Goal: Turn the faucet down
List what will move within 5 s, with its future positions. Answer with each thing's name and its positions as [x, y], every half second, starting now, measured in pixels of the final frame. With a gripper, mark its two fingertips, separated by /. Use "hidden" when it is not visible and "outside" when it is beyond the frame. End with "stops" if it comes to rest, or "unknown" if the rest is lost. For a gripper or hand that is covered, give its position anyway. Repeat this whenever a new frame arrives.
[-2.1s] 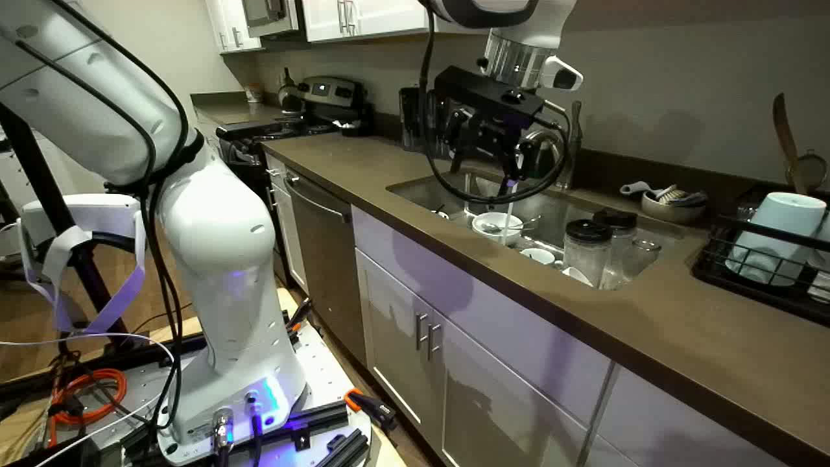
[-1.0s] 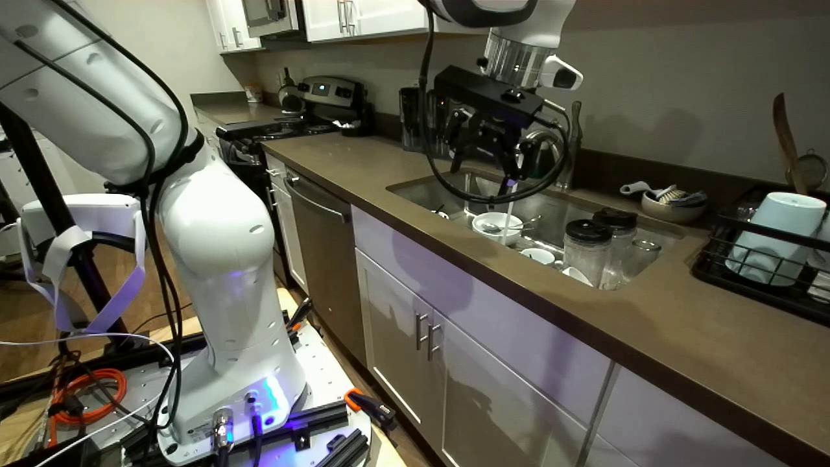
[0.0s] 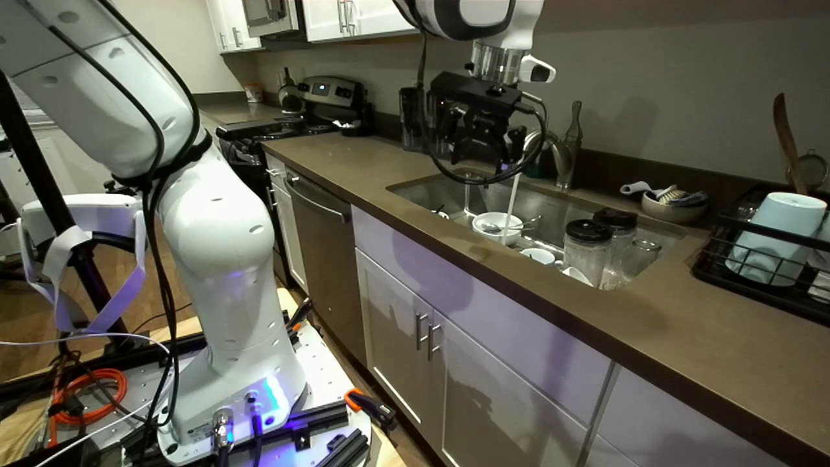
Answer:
gripper: [495, 180]/[457, 165] [524, 153]/[487, 143] [564, 135]/[526, 130] [587, 128]/[549, 123] [586, 130]/[549, 125] [586, 125]/[550, 121] [591, 121]/[557, 117] [600, 110]/[569, 108] [612, 89]/[585, 89] [608, 91]/[585, 90] [599, 89]/[581, 88]

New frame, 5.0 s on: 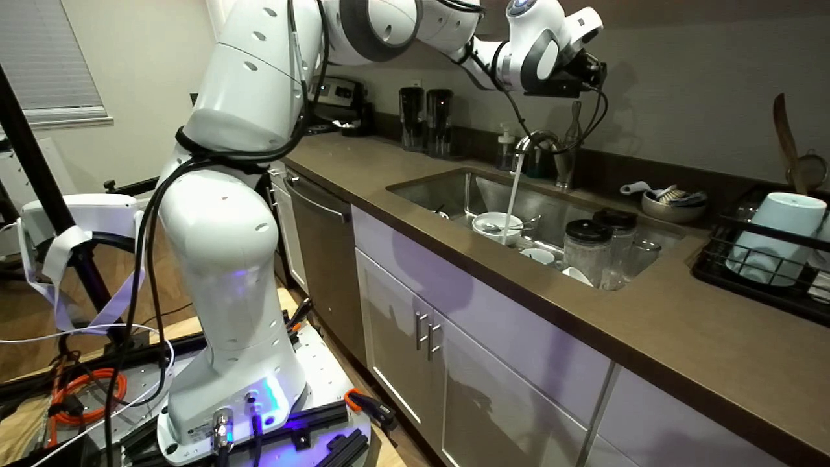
gripper: [599, 89]/[581, 88] [594, 88]/[586, 88] [608, 84]/[603, 84] [602, 89]/[601, 89] [593, 96]/[592, 96] [592, 99]/[591, 98] [591, 102]/[590, 102] [591, 106]/[590, 106] [591, 105]/[590, 105] [593, 105]/[592, 105] [597, 101]/[596, 101]

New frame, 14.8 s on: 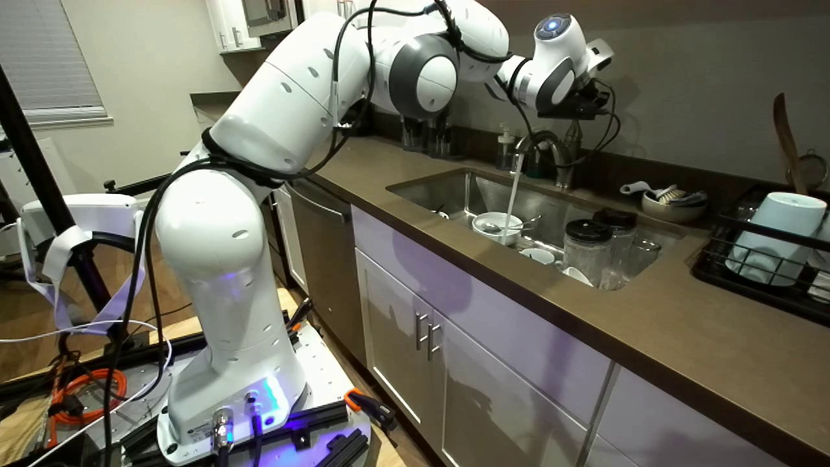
gripper: [590, 115]/[589, 115] [591, 98]/[590, 98] [588, 98]/[587, 98] stops

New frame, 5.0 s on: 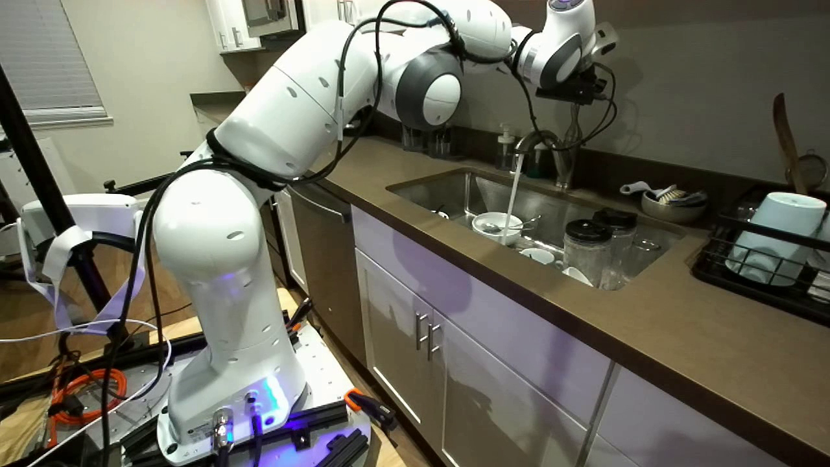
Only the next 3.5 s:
gripper: [583, 103]/[583, 102] [581, 103]/[580, 103] [574, 109]/[573, 109] [575, 112]/[574, 111] [580, 118]/[579, 118] [578, 113]/[577, 112] [578, 103]/[578, 103] [563, 103]/[563, 103]

